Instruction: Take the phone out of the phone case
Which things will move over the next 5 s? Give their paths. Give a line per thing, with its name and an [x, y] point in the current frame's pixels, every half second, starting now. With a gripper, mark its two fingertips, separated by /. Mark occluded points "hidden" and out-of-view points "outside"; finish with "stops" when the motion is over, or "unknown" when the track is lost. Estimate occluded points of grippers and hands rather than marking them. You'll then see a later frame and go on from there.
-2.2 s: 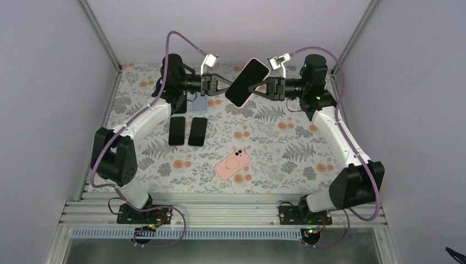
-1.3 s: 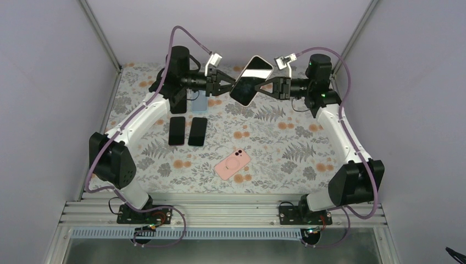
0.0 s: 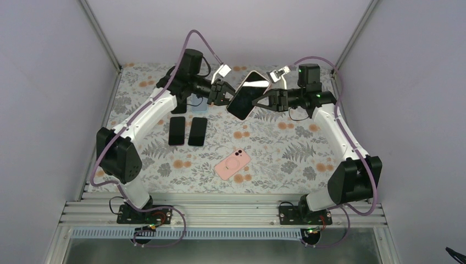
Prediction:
black phone: [248, 96] [246, 98] [227, 85] [226, 85] [226, 85] [226, 85] [225, 85] [227, 83] [233, 77] [241, 74] [244, 74]
beige phone case: [248, 96] [246, 98] [227, 85] [226, 85] [226, 86] [225, 86] [225, 87] [225, 88] [224, 88] [221, 89] [220, 91]
robot's left gripper: [244, 101]/[243, 102] [241, 104]/[241, 104] [224, 92]/[225, 91] [223, 91]/[224, 90] [225, 94]/[226, 93] [225, 94]/[226, 93] [225, 92]/[226, 91] [226, 93]/[227, 92] [221, 94]/[222, 94] stops
robot's right gripper: [251, 103]/[250, 103] [248, 95]/[247, 94] [247, 82]/[255, 76] [222, 92]/[235, 79] [220, 100]/[232, 85] [221, 98]/[233, 85] [225, 95]/[229, 89] [234, 87]/[235, 86] [244, 81]/[245, 80] [251, 80]/[253, 80] [253, 81]/[254, 80]

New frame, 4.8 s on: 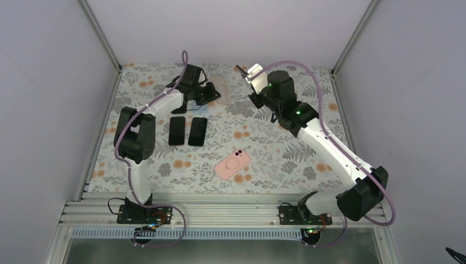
black phone: [243, 74] [245, 74] [246, 75] [247, 75] [247, 74] [249, 64] [258, 46] [256, 56] [248, 62] [242, 66] [236, 69]
beige phone case: [219, 90] [222, 94] [226, 97] stops
robot's left gripper: [219, 97]/[220, 96] [221, 98]/[223, 97] [225, 102]/[227, 101] [219, 104]/[225, 102] [216, 102]/[226, 100] [207, 67]/[222, 64] [205, 47]/[219, 43] [218, 60]/[225, 53] [226, 64]/[232, 59] [233, 70]/[238, 65] [235, 68]/[235, 67]
robot's right gripper: [253, 81]/[254, 80] [255, 80]/[256, 79] [255, 81]/[256, 80] [256, 81]/[257, 80] [255, 81]/[257, 80] [258, 72]/[259, 71] [263, 54]/[265, 53] [255, 68]/[256, 67] [248, 76]/[248, 75] [240, 82]/[240, 81] [235, 86]/[235, 86]

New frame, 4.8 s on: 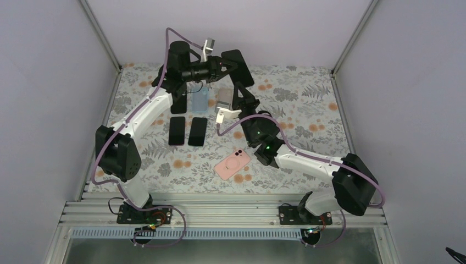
black phone: [237, 69] [232, 71] [220, 80] [215, 102] [219, 119] [223, 128] [223, 132] stops
robot's left gripper: [235, 68]/[237, 66] [230, 69]/[231, 68] [217, 72]/[217, 72] [214, 104]/[215, 104] [219, 117]/[220, 117] [221, 128]/[222, 128] [221, 131]/[224, 129] [218, 132]/[226, 128] [211, 125]/[226, 122] [217, 134]/[232, 141] [225, 155]/[238, 171]
robot's right gripper: [236, 84]/[236, 83] [232, 91]/[236, 82] [228, 95]/[239, 76] [232, 94]/[248, 72] [236, 90]/[255, 68] [239, 90]/[259, 69] [239, 90]/[258, 69] [239, 90]/[258, 69] [243, 87]/[264, 67] [255, 79]/[279, 61] [264, 75]/[289, 59]

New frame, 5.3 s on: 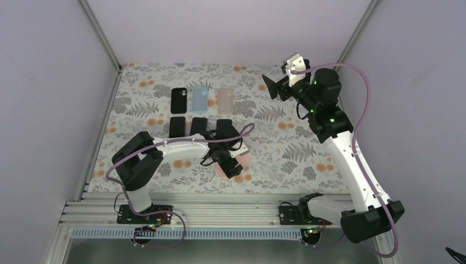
phone with pink case: [233, 165] [234, 168] [237, 171] [239, 172] [241, 159] [242, 145] [242, 113] [250, 93] [259, 98] [265, 95] [270, 94]
robot's left gripper: [227, 156]/[239, 174] [226, 156]/[237, 174] [235, 165]/[241, 181] [235, 163]/[241, 182] [236, 163]/[242, 180] [237, 138]/[247, 152] [235, 105]/[248, 119] [243, 87]/[256, 101] [251, 93]/[264, 107] [255, 87]/[269, 107] [266, 103]/[271, 130]
robot's right gripper: [264, 76]/[288, 59] [264, 76]/[289, 59] [264, 76]/[289, 60] [264, 75]/[289, 60] [264, 75]/[288, 59] [261, 77]/[283, 59] [272, 78]/[291, 71] [269, 88]/[280, 87] [267, 91]/[272, 92] [272, 90]/[273, 91] [283, 91]/[283, 92]

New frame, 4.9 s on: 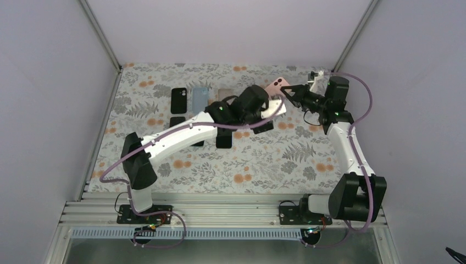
phone with pink case: [271, 93] [267, 99] [266, 102] [266, 105] [268, 99] [266, 86] [259, 69] [241, 57] [255, 47] [264, 53] [269, 57]
robot's left gripper: [263, 95]/[271, 121] [267, 106]/[266, 130] [265, 106]/[263, 118] [265, 109]/[263, 114] [266, 104]/[266, 106] [259, 84]/[260, 87] [252, 72]/[255, 74] [234, 62]/[235, 62] [247, 52]/[248, 52] [257, 58]/[257, 58] [263, 62]/[264, 62]
robot's right gripper: [282, 89]/[282, 90] [280, 96]/[281, 97] [279, 99]/[279, 100] [279, 101]/[279, 102] [280, 90]/[281, 101] [288, 76]/[290, 89] [289, 73]/[293, 83] [288, 69]/[291, 74] [275, 61]/[275, 66] [275, 56]/[273, 59] [271, 56]/[269, 59]

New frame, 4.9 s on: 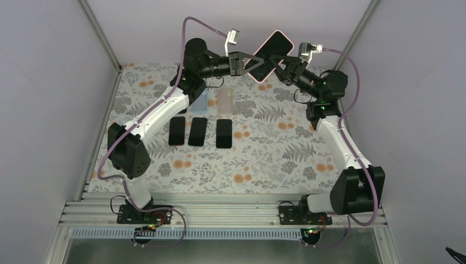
phone with pink case: [269, 56] [270, 60] [269, 67] [268, 76] [268, 79] stops
robot's left gripper: [262, 61]/[263, 61] [264, 63]/[266, 62] [245, 67]/[247, 69] [243, 82]/[244, 88] [249, 93]/[249, 99] [248, 92]/[248, 97] [247, 91]/[247, 96] [243, 87]/[244, 92] [247, 91]/[247, 97] stops
robot's right gripper: [271, 57]/[269, 59] [270, 59]/[269, 59] [265, 67]/[265, 67] [266, 76]/[266, 76] [267, 80]/[266, 79] stops

